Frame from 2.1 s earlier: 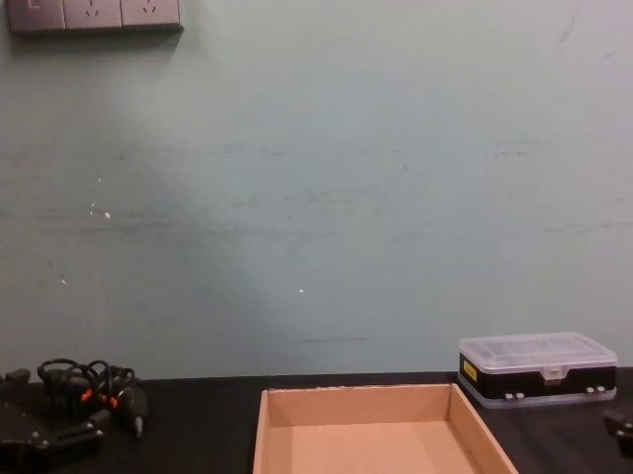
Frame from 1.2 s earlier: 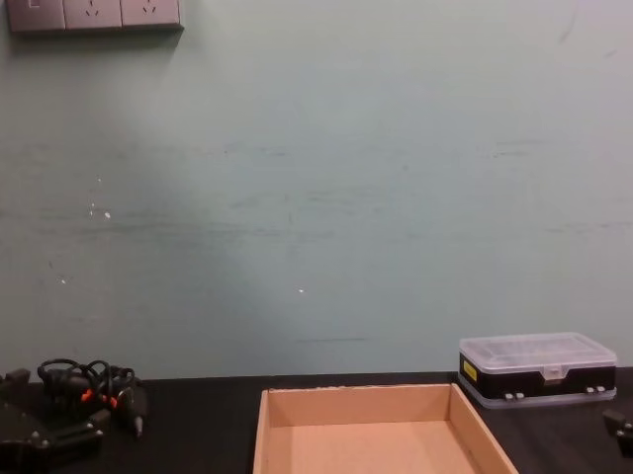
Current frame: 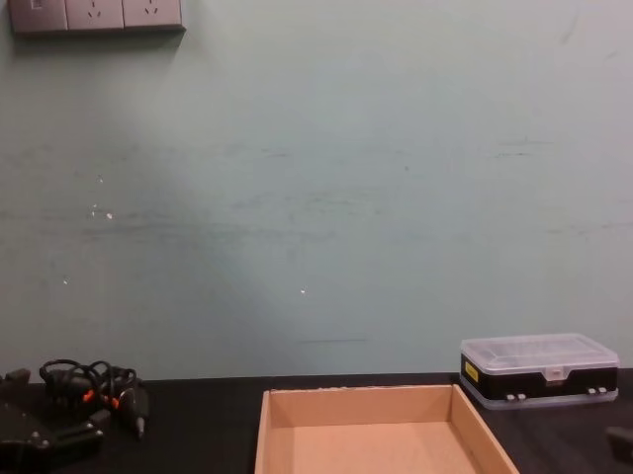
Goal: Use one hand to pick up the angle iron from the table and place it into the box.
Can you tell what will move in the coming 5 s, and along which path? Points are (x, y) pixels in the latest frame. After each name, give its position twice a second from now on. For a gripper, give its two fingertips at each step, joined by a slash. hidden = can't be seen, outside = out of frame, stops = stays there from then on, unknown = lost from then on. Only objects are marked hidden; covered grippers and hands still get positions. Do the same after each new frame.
robot's right gripper: (618, 441)/outside outside outside outside outside outside outside outside (445, 456)/(476, 434) (396, 392)/(425, 377) (381, 396)/(410, 383)

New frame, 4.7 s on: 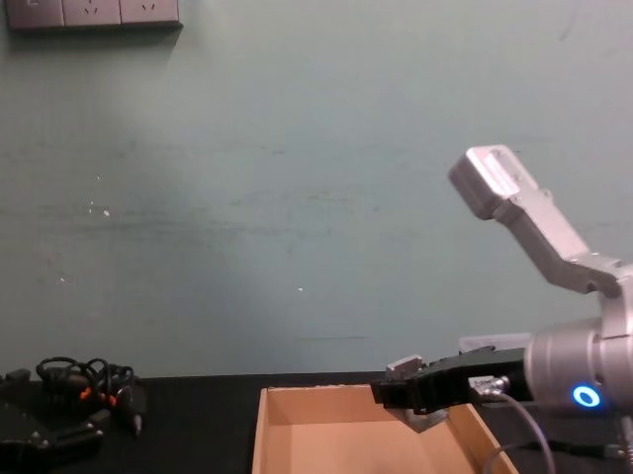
silver angle bracket: (415, 394) (418, 399) (420, 405) (419, 414) (419, 423) (416, 429) (413, 435) stops
robot's right gripper: (379, 392)/(409, 378) (387, 389)/(415, 378) (389, 406)/(417, 395) (384, 412)/(411, 402) (380, 413)/(414, 399) (368, 417)/(427, 394) (376, 404)/(436, 377) (394, 412)/(457, 379) outside/(507, 442) outside outside

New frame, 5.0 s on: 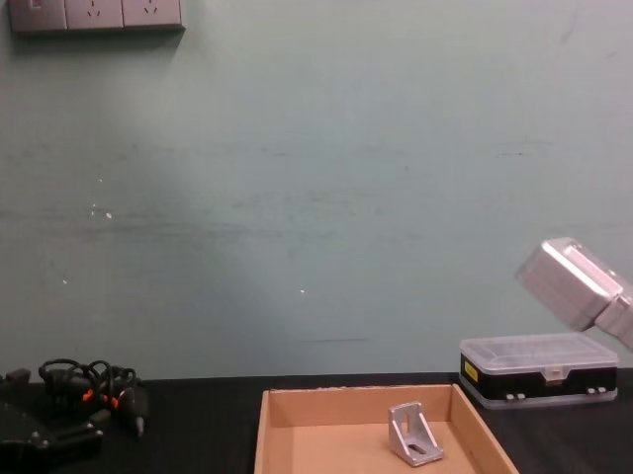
silver angle bracket: hidden hidden hidden hidden hidden (378, 446) (346, 407) (337, 410) (339, 424) (351, 443) (353, 447)
robot's right gripper: outside outside outside outside outside (392, 432)/(399, 427) (363, 374)/(371, 372) (347, 391)/(354, 388) (350, 408)/(357, 405) (344, 407)/(359, 401) (328, 414)/(371, 396)

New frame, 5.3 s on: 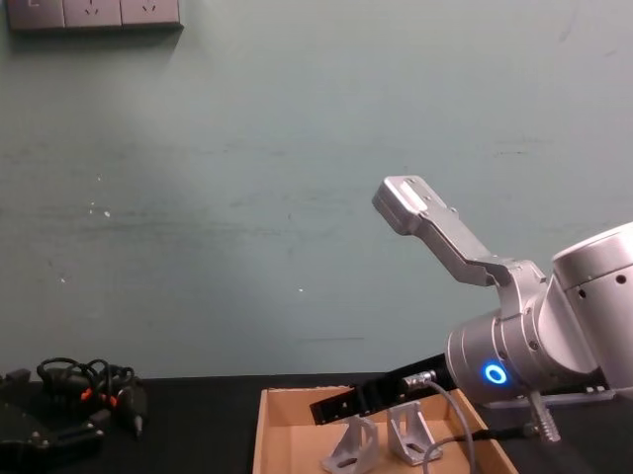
robot's right gripper: (318, 415)/(376, 390) (325, 415)/(387, 382) outside outside outside outside outside outside outside outside (334, 438)/(341, 432)

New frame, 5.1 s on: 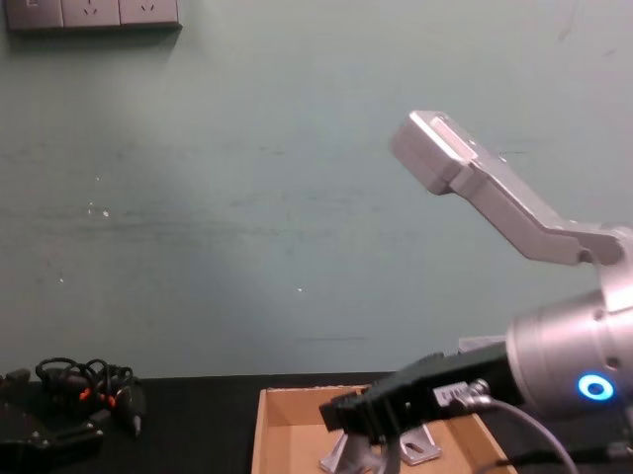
silver angle bracket: (367, 455) (373, 434) (391, 443) (398, 454) (401, 459) stops
robot's right gripper: (330, 419)/(337, 414) (348, 392)/(355, 388) (370, 412)/(376, 409) (372, 419)/(379, 416) (363, 423)/(383, 413) (348, 430)/(395, 407) (353, 404)/(416, 379) (421, 370)/(495, 358) (426, 375)/(502, 361) stops

